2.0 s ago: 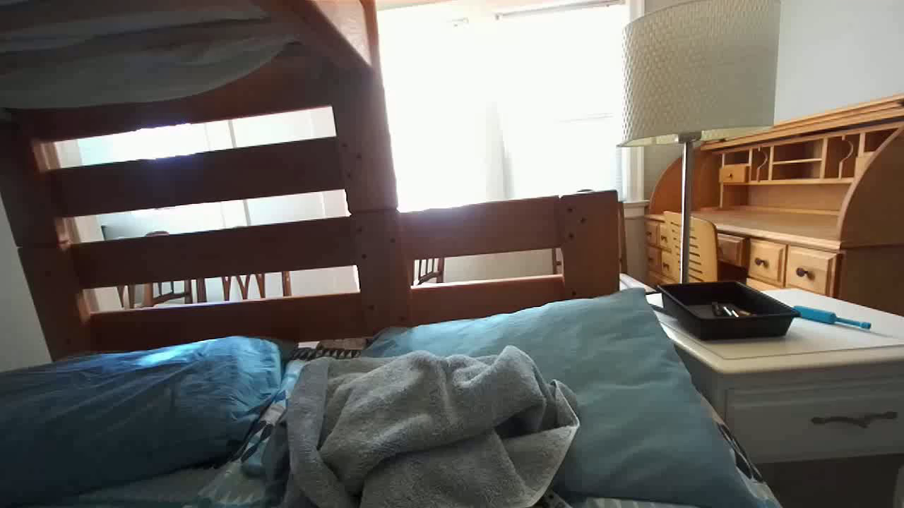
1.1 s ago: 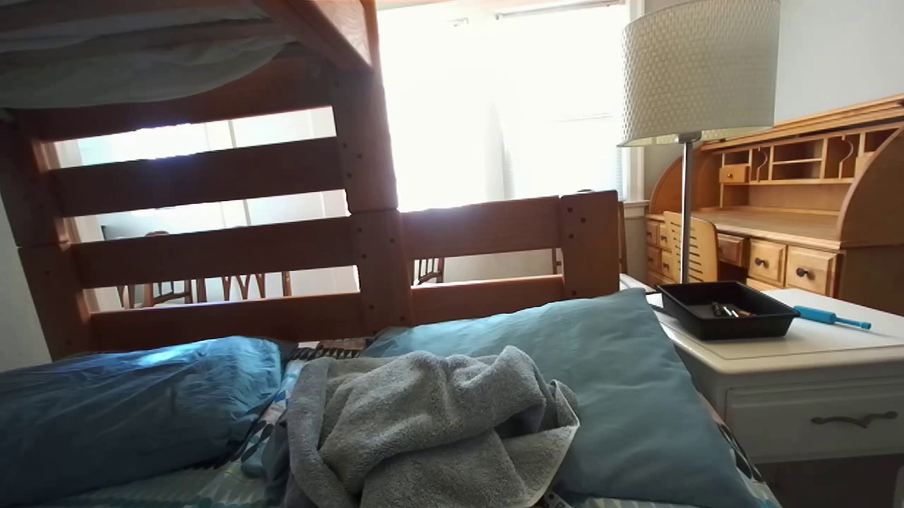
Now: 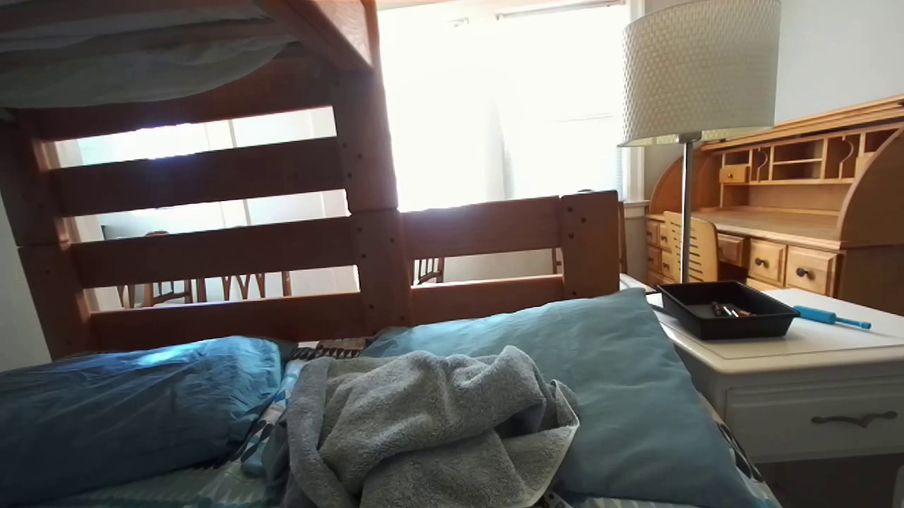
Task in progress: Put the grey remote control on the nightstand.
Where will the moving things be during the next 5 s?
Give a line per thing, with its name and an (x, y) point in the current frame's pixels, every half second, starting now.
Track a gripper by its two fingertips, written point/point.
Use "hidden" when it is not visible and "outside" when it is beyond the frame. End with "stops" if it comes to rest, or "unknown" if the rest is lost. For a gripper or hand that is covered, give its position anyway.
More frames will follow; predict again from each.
gripper: outside outside outside (902, 136)/outside (767, 255)/(812, 261) (680, 357)/(733, 376) (670, 412)/(747, 428) (681, 427)/(794, 422) (703, 433)/(814, 429) outside outside

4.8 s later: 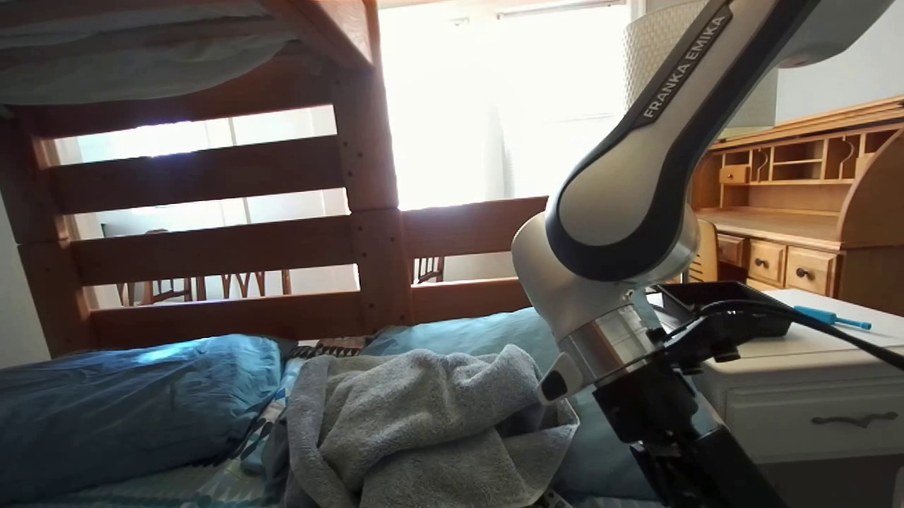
gripper: outside outside outside (660, 496)/outside (620, 481)/outside outside outside (606, 494)/outside (586, 502)/outside outside (588, 506)/outside

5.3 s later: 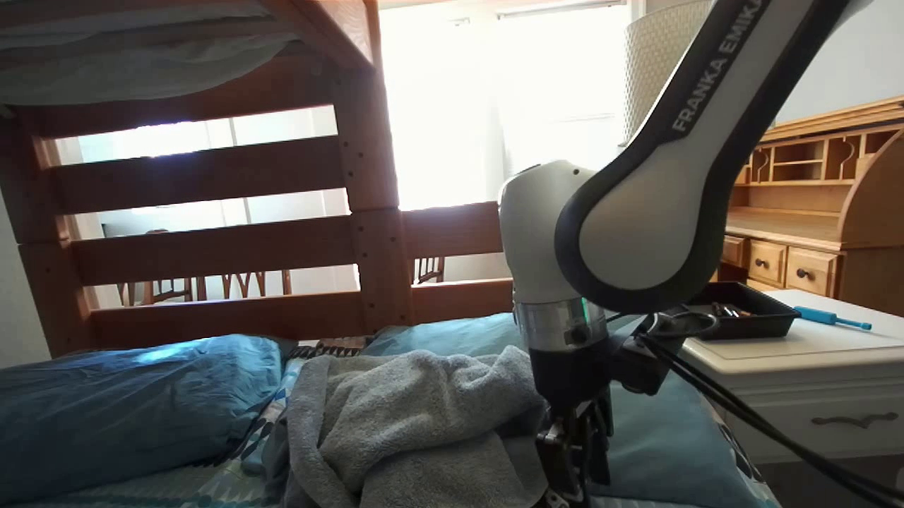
gripper: (599, 483)/outside (666, 456)/(630, 480) (673, 454)/(613, 481) (620, 471)/(562, 495) (583, 501)/outside (599, 507)/outside (582, 505)/outside (578, 506)/outside outside outside outside

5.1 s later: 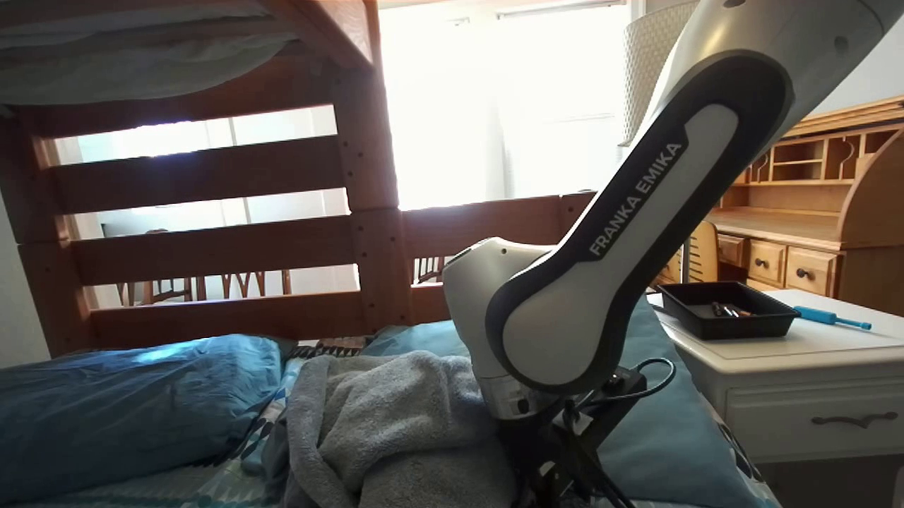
grey remote control: hidden hidden (707, 473) (765, 427) (793, 401) (813, 383) (826, 359) (830, 324) (834, 289) (839, 272) (848, 266)
gripper: outside outside (715, 501)/(715, 501) (788, 454)/(788, 454) (805, 441)/(805, 441) (810, 437)/(810, 437) (856, 386)/(856, 386) (893, 332)/(893, 332) (848, 298)/(848, 298) (837, 302)/(837, 302) (837, 293)/(837, 293)

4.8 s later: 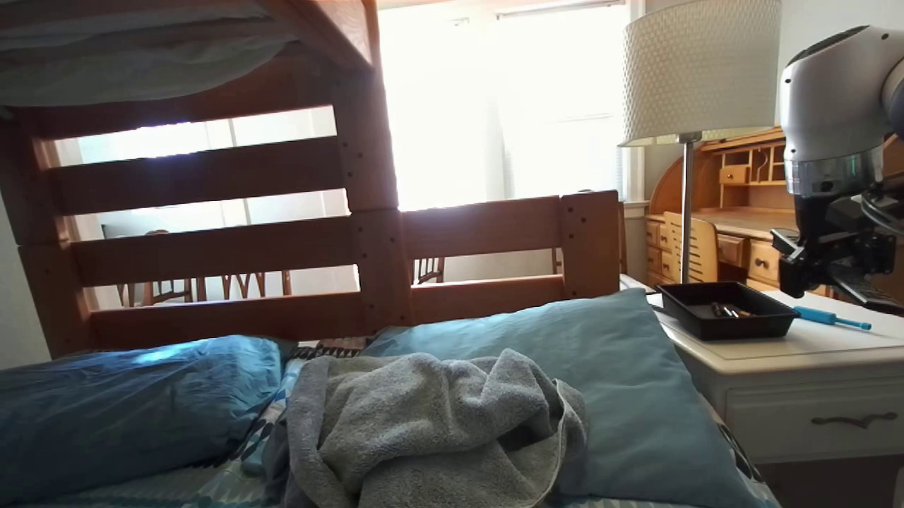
grey remote control: (842, 274) (858, 255) (877, 252) (891, 250) (894, 247) (898, 243) (893, 248) (878, 264) (872, 271) (860, 287) (853, 292)
gripper: (836, 302)/(836, 302) (851, 278)/(851, 278) (891, 275)/(891, 275) (898, 280)/(898, 280) (903, 292)/(903, 292) outside outside (890, 289)/(890, 289) (887, 298)/(887, 298) (886, 315)/(886, 315) (881, 314)/(881, 314)

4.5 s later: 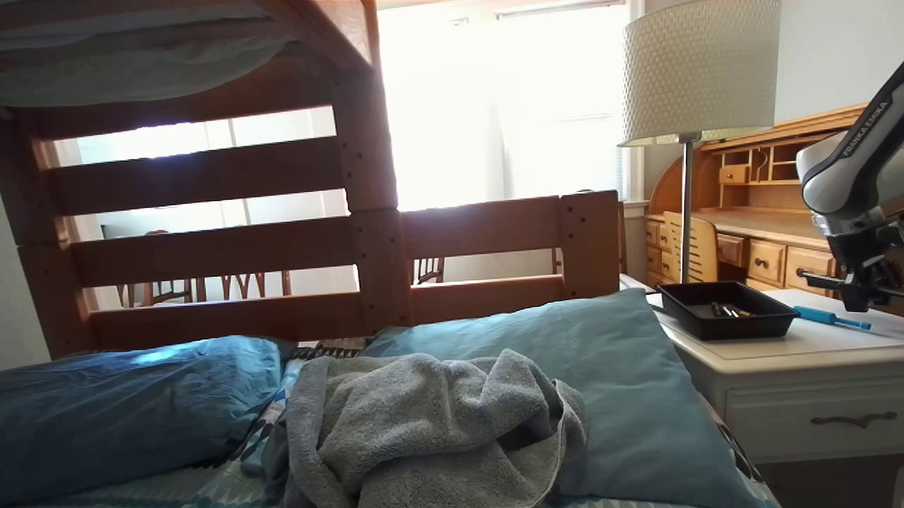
grey remote control: (859, 288) (853, 293) (847, 297) stops
gripper: (886, 315)/(886, 315) (880, 314)/(880, 314) (867, 317)/(867, 317) (860, 315)/(853, 318) (864, 303)/(838, 314) (865, 295)/(828, 311) (857, 287)/(820, 303) (848, 268)/(809, 281) (857, 259)/(830, 266) (859, 272)/(856, 272) (848, 280)/(848, 280)

